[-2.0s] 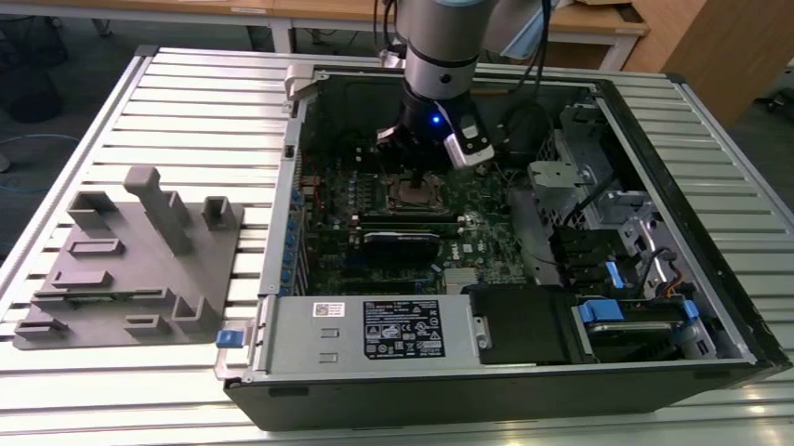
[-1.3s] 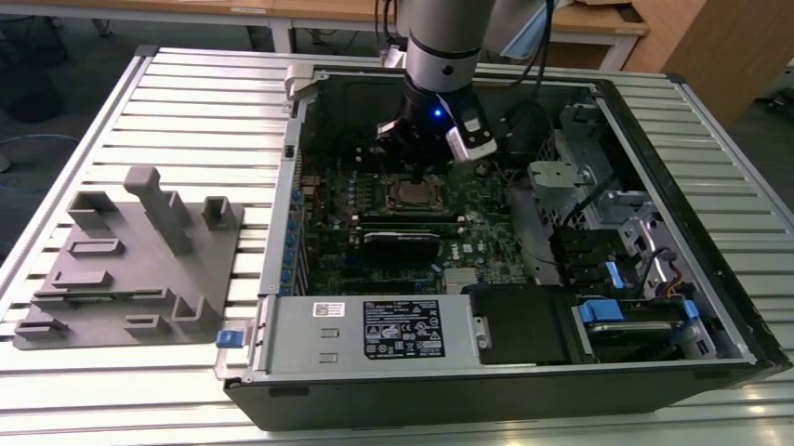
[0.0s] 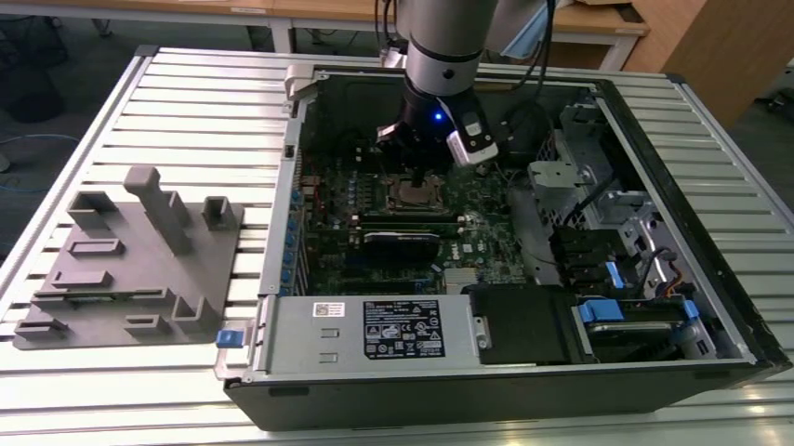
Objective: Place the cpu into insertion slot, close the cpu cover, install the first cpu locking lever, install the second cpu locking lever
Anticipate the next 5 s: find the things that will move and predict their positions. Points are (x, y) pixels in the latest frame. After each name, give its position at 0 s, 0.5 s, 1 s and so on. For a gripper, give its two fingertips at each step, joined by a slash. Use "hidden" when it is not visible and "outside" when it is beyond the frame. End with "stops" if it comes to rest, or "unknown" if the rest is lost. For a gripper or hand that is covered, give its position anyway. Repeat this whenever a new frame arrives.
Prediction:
gripper: (417, 189)/(416, 189) (417, 189)/(416, 189) (411, 190)/(410, 190) (400, 190)/(400, 190) (399, 189)/(398, 189) (399, 183)/(399, 183) (399, 182)/(399, 182) (387, 183)/(387, 183) (373, 183)/(372, 183) (368, 181)/(368, 181) (367, 177)/(367, 176)

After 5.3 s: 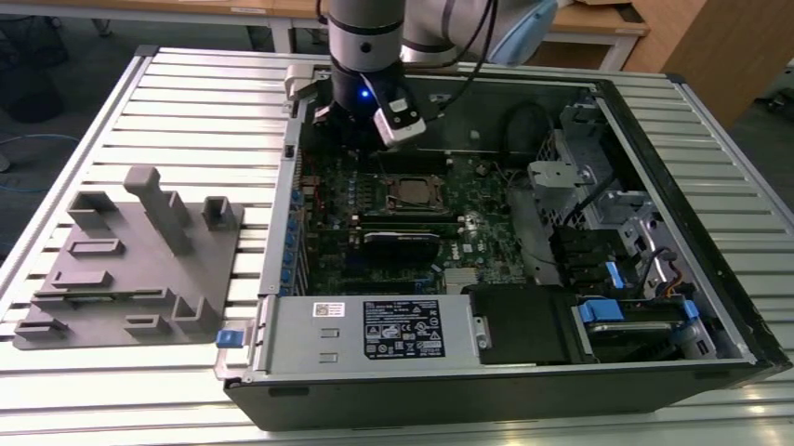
metal cpu locking lever: (377, 159) (377, 159) (377, 159) (377, 159) (377, 158) (378, 158) (382, 157) (388, 157) (400, 161) (407, 164) (407, 164)
gripper: (366, 174)/(366, 174) (366, 171)/(365, 171) (366, 167)/(365, 167) (366, 161)/(365, 161) (366, 161)/(366, 161) (369, 161)/(369, 161) (374, 160)/(373, 160) (381, 160)/(380, 160) (388, 160)/(388, 160) (392, 161)/(391, 161) (395, 161)/(395, 161)

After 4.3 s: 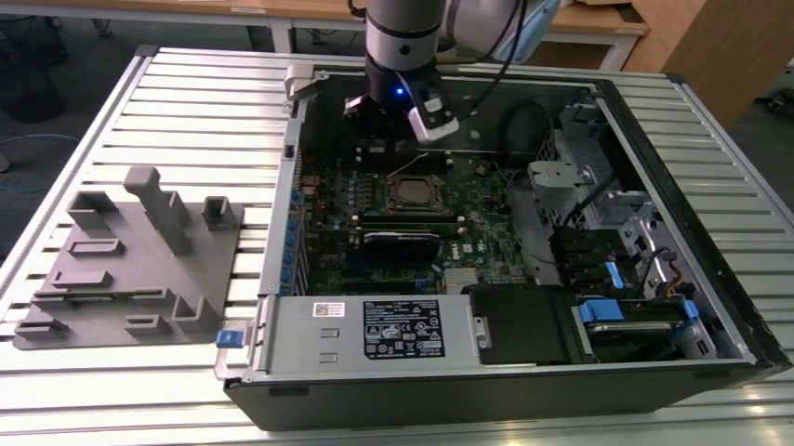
gripper: (391, 161)/(391, 161) (393, 161)/(393, 161) (399, 161)/(398, 161) (407, 162)/(406, 162) (411, 163)/(411, 163) (411, 163)/(410, 163) (410, 164)/(410, 164) (411, 166)/(410, 166) (412, 168)/(411, 168) stops

